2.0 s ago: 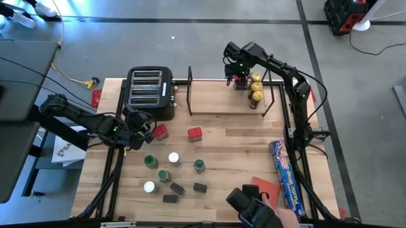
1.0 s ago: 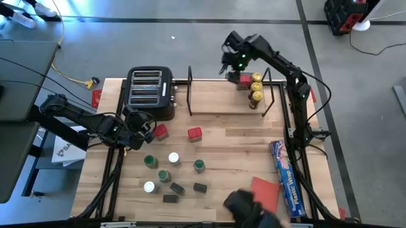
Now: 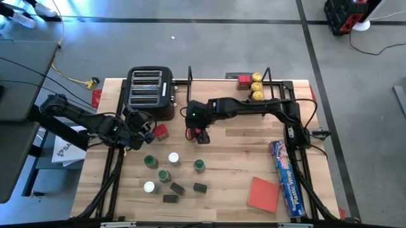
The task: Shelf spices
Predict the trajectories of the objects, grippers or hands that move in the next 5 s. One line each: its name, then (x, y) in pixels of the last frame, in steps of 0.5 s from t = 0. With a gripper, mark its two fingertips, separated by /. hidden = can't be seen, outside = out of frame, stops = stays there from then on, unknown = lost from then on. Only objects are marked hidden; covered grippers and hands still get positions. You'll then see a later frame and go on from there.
red-lidded spice tin: (195, 134) (195, 134) hidden (220, 104) (235, 100) (240, 95) (241, 92) (242, 90) stops
red-lidded spice tin: (160, 132) (160, 132) (160, 132) (160, 132) (160, 132) (160, 132) (160, 132) (160, 132) (160, 132) (164, 132) (169, 132)
robot's left gripper: (151, 114)/(154, 118) (151, 114)/(154, 118) (151, 114)/(154, 118) (151, 115)/(154, 119) (151, 114)/(154, 118) (151, 114)/(155, 117) (151, 114)/(155, 117) (152, 114)/(155, 118) (148, 132)/(150, 136) (153, 128)/(154, 129) (168, 122)/(168, 122)
robot's right gripper: (193, 137)/(191, 126) (195, 142)/(192, 129) (201, 135)/(200, 127) (224, 110)/(224, 103) (237, 104)/(238, 97) (242, 97)/(243, 87) (244, 90)/(245, 79) (234, 95)/(234, 84) (212, 110)/(213, 98) (211, 117)/(211, 105) (200, 132)/(198, 120)

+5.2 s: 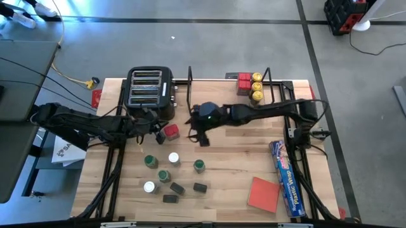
red-lidded spice tin: (171, 132) (171, 132) (172, 132) (173, 132) hidden hidden (242, 103) (244, 101) (244, 99) stops
robot's left gripper: (168, 121)/(168, 121) (157, 121)/(157, 121) (150, 120)/(150, 120) stops
robot's right gripper: (187, 137)/(185, 124) (170, 139)/(167, 127) (172, 137)/(169, 127) (178, 134)/(176, 127) (213, 119)/(211, 112) (234, 108)/(235, 101) (241, 103)/(242, 93) (244, 99)/(245, 89) (230, 102)/(231, 100) (235, 96)/(235, 96) (225, 92)/(225, 91)

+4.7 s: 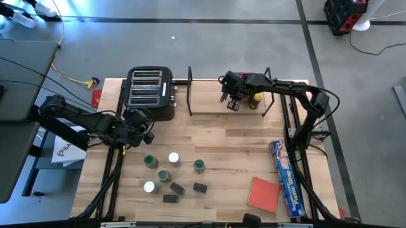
green-capped spice jar: (199, 166) (199, 166) (199, 166) (199, 166) (200, 161) (202, 137) (219, 97) (229, 79) (231, 79) (231, 79) hidden
robot's right gripper: (233, 95)/(234, 94) (212, 109)/(212, 109) (201, 161)/(199, 156) (202, 173)/(195, 159) (199, 170)/(194, 160) (198, 148)/(197, 139) (218, 86)/(220, 79) (226, 81)/(228, 75) (227, 80)/(231, 73) (228, 76)/(232, 69) (208, 106)/(209, 96)

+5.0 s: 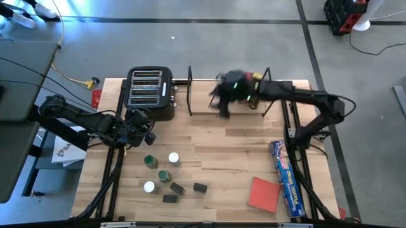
green-capped spice jar: (164, 176) (164, 176) (164, 176) (164, 176) (164, 175) (164, 172) hidden hidden (232, 93) stops
robot's right gripper: (208, 106)/(209, 96) (178, 166)/(174, 155) (163, 181)/(160, 171) (162, 180)/(160, 170) (162, 181)/(159, 172) (161, 166)/(158, 157) (204, 123)/(202, 114) (224, 101)/(225, 94) (228, 97)/(229, 89) (229, 96)/(230, 88) (228, 94)/(230, 84)

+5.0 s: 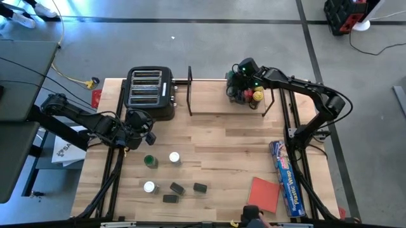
green-capped spice jar: (151, 161) (151, 161) (151, 161) (151, 161) (151, 161) (151, 161) (151, 161) (151, 161) (151, 161) (151, 161) (156, 148)
robot's left gripper: (156, 119)/(156, 119) (157, 119)/(157, 119) (157, 118)/(157, 118) (157, 118)/(157, 119) (157, 119)/(157, 119) (158, 128)/(158, 128) (149, 160)/(149, 160) (140, 166)/(144, 173) (146, 158)/(151, 168) (149, 154)/(153, 165) (154, 147)/(156, 155)
robot's right gripper: (228, 94)/(230, 84) (229, 104)/(229, 94) (230, 105)/(231, 103) (232, 95)/(232, 95) (233, 91)/(233, 91) (216, 101)/(216, 101) (206, 108)/(206, 108) stops

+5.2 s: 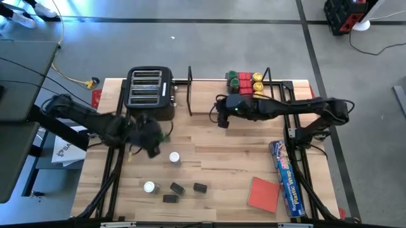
green-capped spice jar: (159, 139) (203, 130) (215, 137) (216, 136) (216, 136) (219, 132) (221, 128) (223, 123) (226, 115) (228, 106) (230, 101)
robot's left gripper: (161, 130)/(164, 138) (201, 124)/(203, 132) (215, 131)/(215, 139) (214, 124)/(215, 135) (185, 113)/(189, 123) (176, 114)/(182, 123) stops
robot's right gripper: (214, 105)/(214, 104) (234, 113)/(234, 113) (239, 121)/(239, 120) (239, 124)/(239, 124) (218, 143)/(219, 134) (210, 137)/(215, 126) (213, 138)/(218, 128) (223, 116)/(226, 109) (228, 104)/(230, 98) (226, 99)/(229, 90) (222, 117)/(223, 109)

